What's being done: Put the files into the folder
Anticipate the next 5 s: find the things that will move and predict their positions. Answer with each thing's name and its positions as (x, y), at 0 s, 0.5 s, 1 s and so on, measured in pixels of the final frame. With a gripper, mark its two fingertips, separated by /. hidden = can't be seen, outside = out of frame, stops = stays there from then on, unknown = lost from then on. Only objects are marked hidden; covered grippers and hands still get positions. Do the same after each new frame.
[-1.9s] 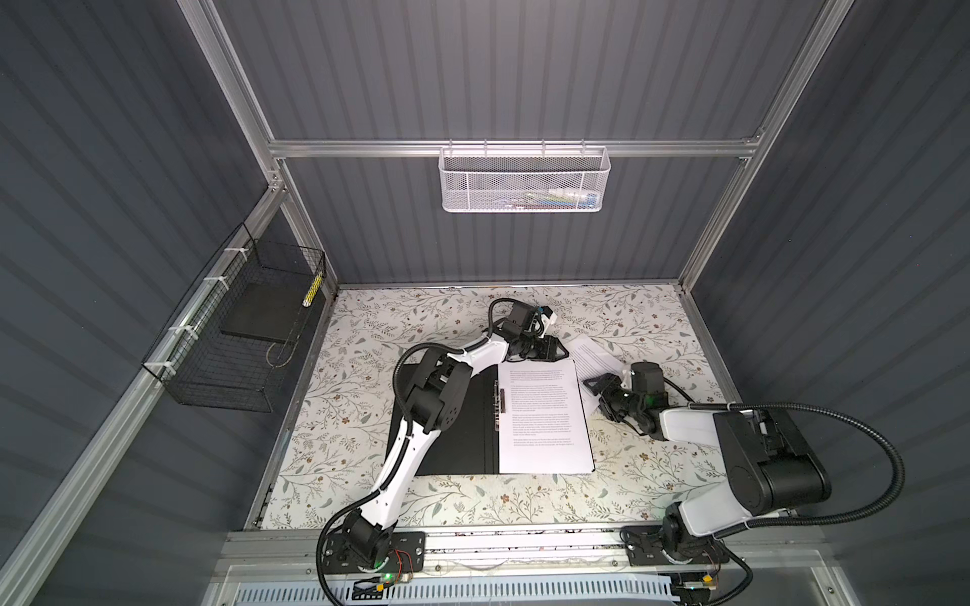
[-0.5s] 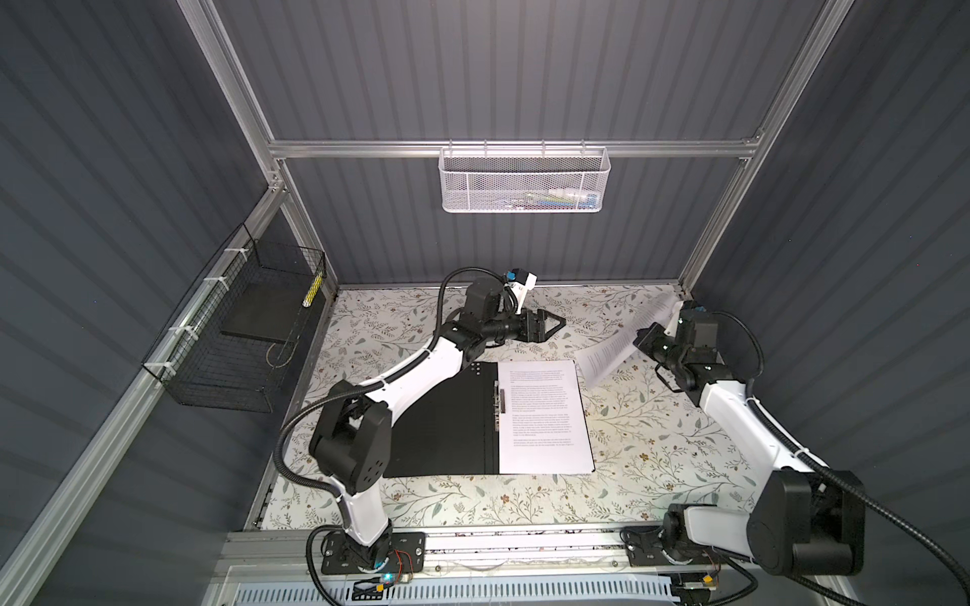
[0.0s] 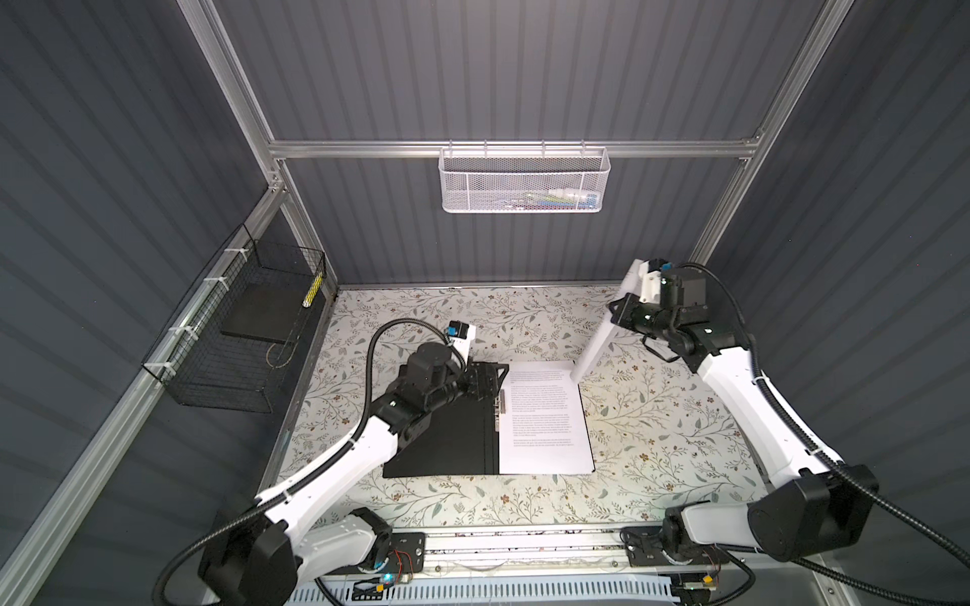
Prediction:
printed paper sheet: (609, 321) (541, 329) (547, 401) (552, 407) (545, 409) stops
robot's left gripper: (473, 358)/(507, 366) (441, 380)/(478, 384) (442, 383)/(478, 387) (443, 383)/(480, 387) (446, 383)/(482, 388) (446, 384)/(482, 389) (446, 384)/(482, 389) (446, 384)/(482, 389) (446, 384)/(482, 387) (466, 398)/(467, 398) (481, 411)/(482, 411)
robot's right gripper: (609, 305)/(609, 305) (554, 316)/(554, 316) (577, 375)/(577, 375) (570, 381)/(570, 381) (562, 383)/(562, 383) (558, 386)/(558, 386) (557, 386)/(559, 386) (554, 386)/(563, 385) (557, 386)/(578, 386) (564, 374)/(591, 383) (560, 368)/(583, 380)

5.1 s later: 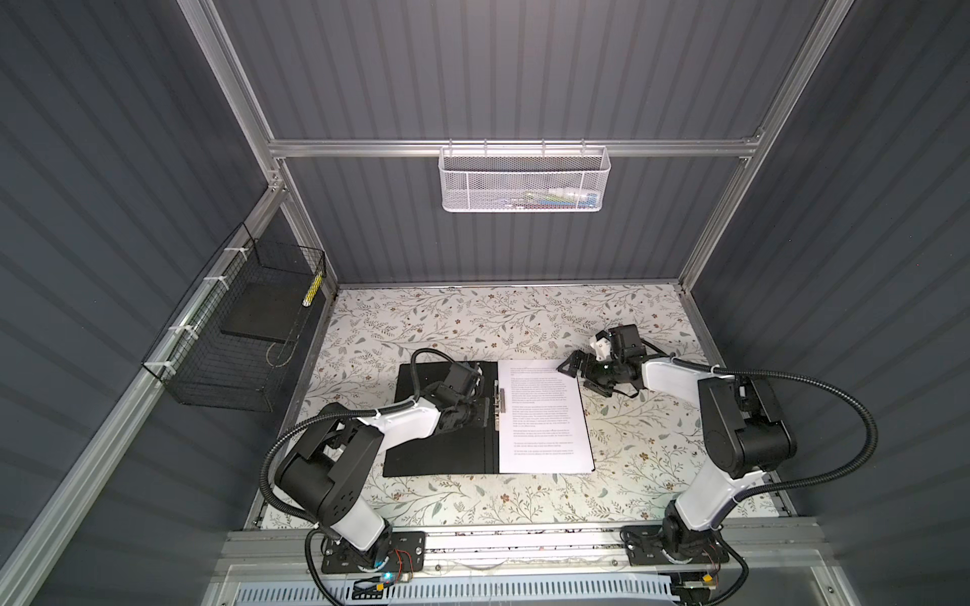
printed paper sheet: (543, 415) (550, 414) (567, 398) stops
orange folder with black interior: (491, 417) (497, 415) (516, 406) stops
robot's left gripper: (483, 413)/(483, 413) (500, 417)/(501, 417) (521, 404)/(522, 404) (512, 388)/(529, 389) (468, 396)/(501, 395) (456, 415)/(487, 411) stops
robot's right gripper: (561, 368)/(584, 381) (564, 361)/(585, 377) (584, 346)/(601, 365) (594, 327)/(614, 344) (521, 337)/(540, 343) (506, 355)/(524, 360) (501, 361)/(518, 366) (499, 364)/(515, 370) (500, 367)/(515, 373) (512, 378)/(527, 382) (534, 358)/(555, 367)

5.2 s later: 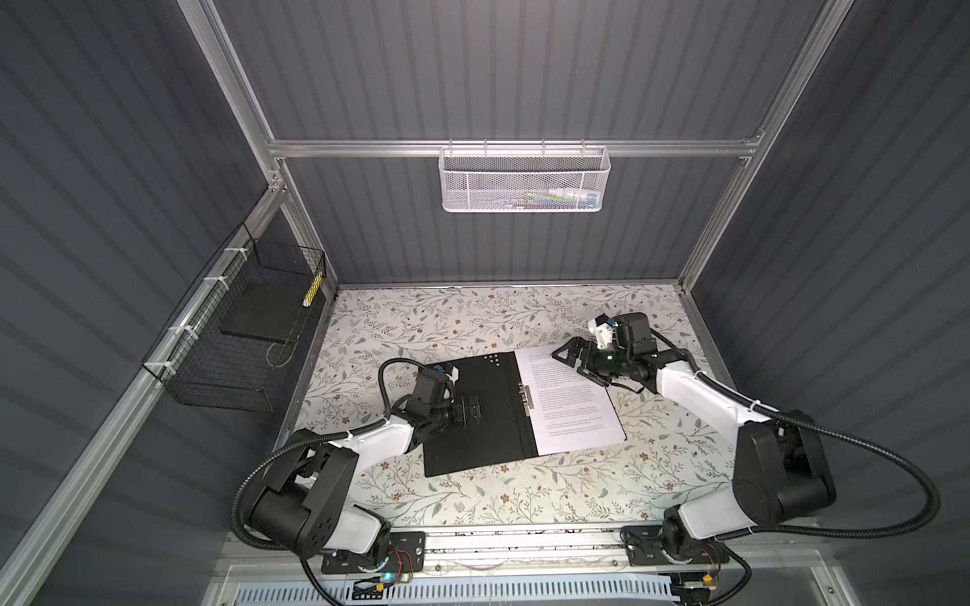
robot's right gripper: (554, 355)/(576, 368) (558, 377)/(573, 392) (529, 387)/(534, 394) (524, 383)/(527, 388) (522, 386)/(524, 390) (521, 387)/(522, 390) (521, 387)/(522, 390) (524, 395)/(524, 396) (533, 398)/(533, 398) (533, 403)/(533, 403) (530, 406)/(531, 406)

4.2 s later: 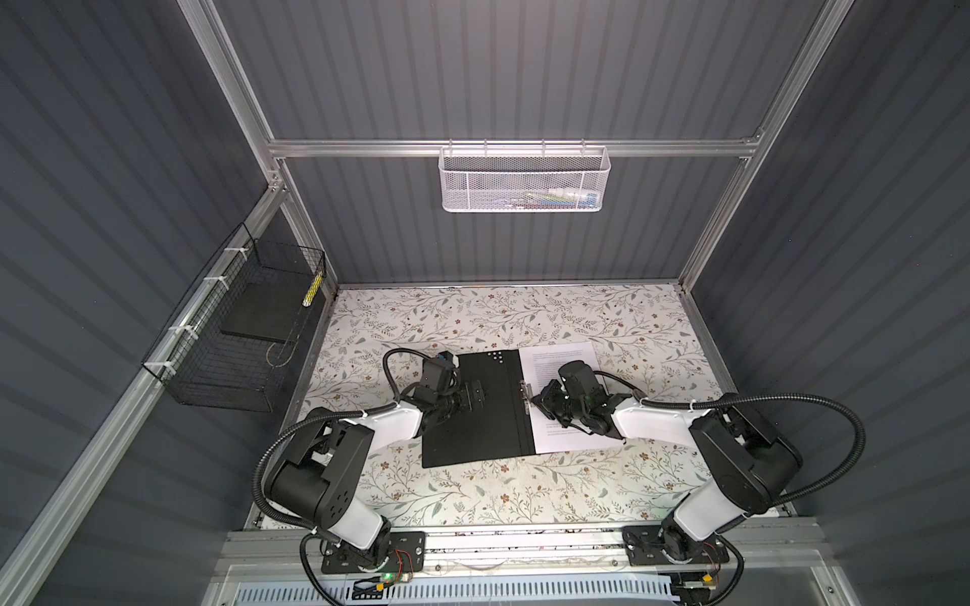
robot's left gripper: (454, 400)/(485, 394) (454, 400)/(485, 393) (454, 400)/(485, 393) (454, 400)/(485, 393) (454, 399)/(485, 393) (454, 399)/(485, 393) (453, 399)/(484, 393) (455, 404)/(485, 397) (416, 404)/(452, 393) (405, 423)/(438, 407) (419, 413)/(448, 397)
robot's right gripper: (534, 399)/(534, 399) (533, 404)/(533, 404) (530, 405)/(530, 405) (534, 402)/(534, 402) (532, 402)/(532, 402) (532, 402)/(532, 402) (528, 405)/(531, 406) (518, 386)/(542, 393) (589, 372)/(615, 388) (597, 374)/(619, 394) (587, 365)/(605, 384)

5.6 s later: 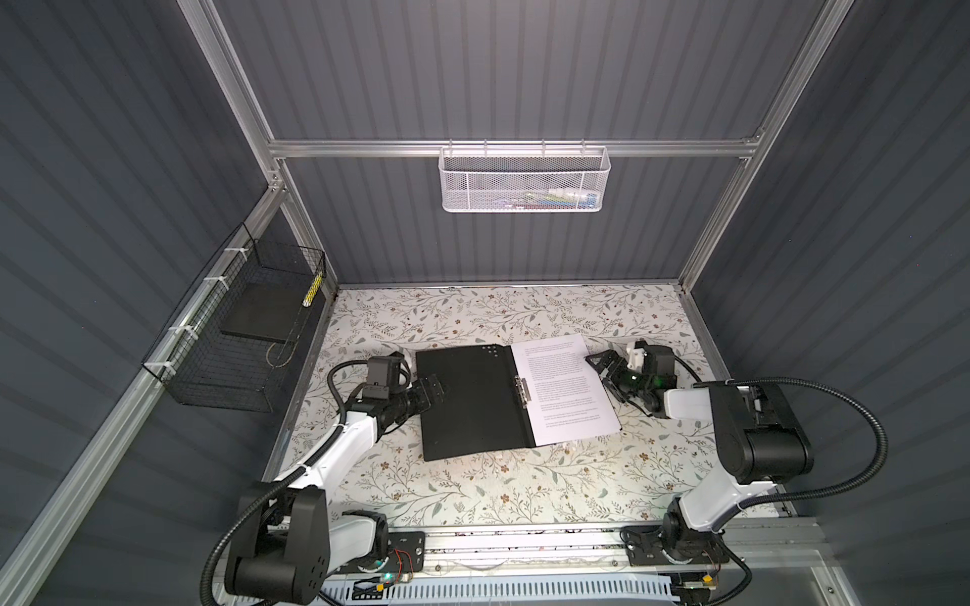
printed paper sheet: (564, 389) (561, 385) (541, 388) (537, 389) hidden hidden hidden hidden hidden hidden hidden
orange folder with black interior: (512, 394) (518, 383) (523, 383) (534, 386) (532, 391) (532, 391) (521, 380) (505, 362) stops
robot's left gripper: (421, 404)/(450, 388) (434, 369)/(460, 357) (495, 364)/(522, 362) (555, 368)/(585, 374) (489, 354)/(521, 353) (476, 407)/(507, 406) (477, 387)/(502, 385) (460, 361)/(484, 355) (407, 347)/(445, 338) (354, 392)/(393, 378) (362, 383)/(399, 374)
robot's right gripper: (587, 359)/(603, 378) (586, 359)/(600, 378) (570, 366)/(583, 385) (587, 375)/(602, 396) (588, 371)/(606, 390) (561, 376)/(581, 392) (545, 362)/(564, 378) (530, 344)/(548, 360) (589, 311)/(612, 326) (638, 353)/(676, 363) (639, 358)/(677, 365)

